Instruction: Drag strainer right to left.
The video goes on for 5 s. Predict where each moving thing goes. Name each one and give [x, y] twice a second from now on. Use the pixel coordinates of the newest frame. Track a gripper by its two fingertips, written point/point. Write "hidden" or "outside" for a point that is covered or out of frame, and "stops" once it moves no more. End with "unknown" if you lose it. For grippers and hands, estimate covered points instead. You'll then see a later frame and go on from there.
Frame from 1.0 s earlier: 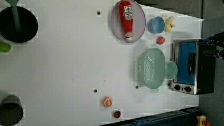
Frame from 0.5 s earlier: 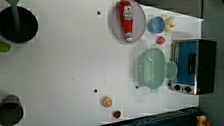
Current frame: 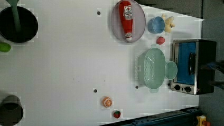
green strainer: [151, 69] [151, 69] [151, 69] [148, 69] [145, 69] [132, 71] [119, 75] [111, 72] [104, 75] [95, 77] [89, 75]
black robot gripper: [202, 66]/[208, 82] [151, 72]/[158, 85] [144, 63]/[148, 77] [141, 62]/[144, 76] [137, 62]/[139, 75] [123, 63]/[125, 77] [105, 66]/[108, 81] [99, 62]/[101, 79] [89, 67]/[92, 85] [80, 68]/[83, 86] [72, 65]/[75, 84]

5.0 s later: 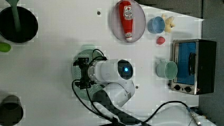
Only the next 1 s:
black robot gripper: [73, 65]/[75, 83] [77, 65]/[81, 83] [123, 45]/[129, 64]

